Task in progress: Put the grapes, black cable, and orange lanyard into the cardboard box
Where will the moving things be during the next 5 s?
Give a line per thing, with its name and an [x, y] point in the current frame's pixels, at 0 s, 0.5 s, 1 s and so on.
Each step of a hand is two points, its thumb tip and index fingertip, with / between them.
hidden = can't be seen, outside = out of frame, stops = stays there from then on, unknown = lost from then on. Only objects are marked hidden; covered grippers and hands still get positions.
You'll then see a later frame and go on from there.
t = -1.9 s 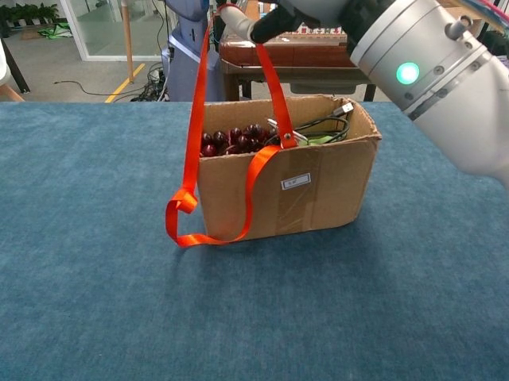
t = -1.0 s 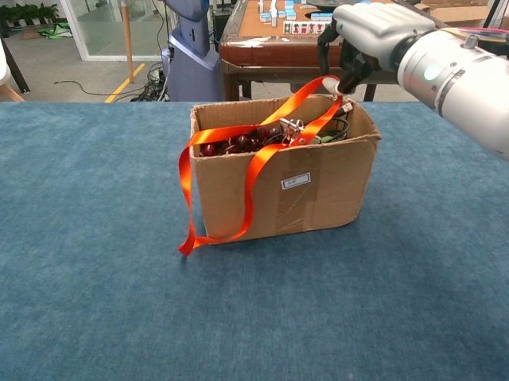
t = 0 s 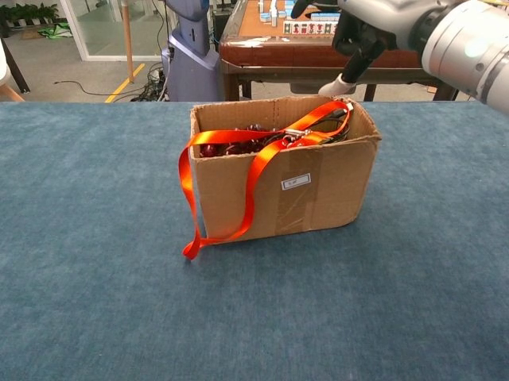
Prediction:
five-fingered robot hand: [321, 92]/[293, 16] [295, 115]/[243, 36] [282, 195]/[204, 152] [251, 230]/[173, 199] [235, 239]/[161, 213] [217, 240]/[158, 224] [204, 235]/[166, 227] [199, 245]/[176, 239] [199, 248]/[185, 244] [196, 247]/[187, 243] [196, 245]/[190, 242]

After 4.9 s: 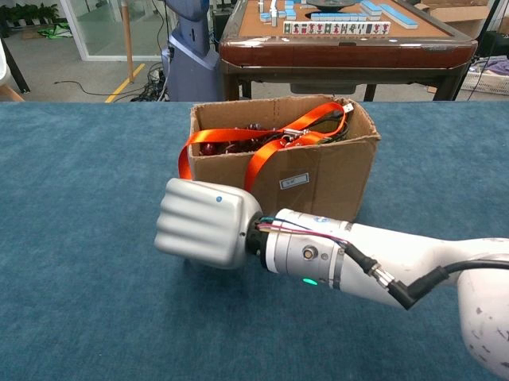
orange lanyard: [250, 160] [251, 161] [243, 159] [225, 148] [225, 111] [247, 84] [274, 97] [283, 113] [281, 120] stops
five-fingered robot hand: [196, 245]/[189, 242] [196, 246]/[191, 243] [177, 231]/[170, 227] [146, 167]/[139, 161] [155, 61]/[150, 52] [205, 6]/[199, 2] [263, 27]/[260, 24] [290, 79]/[278, 42] [316, 94]/[280, 8] [417, 62]/[387, 2] outside

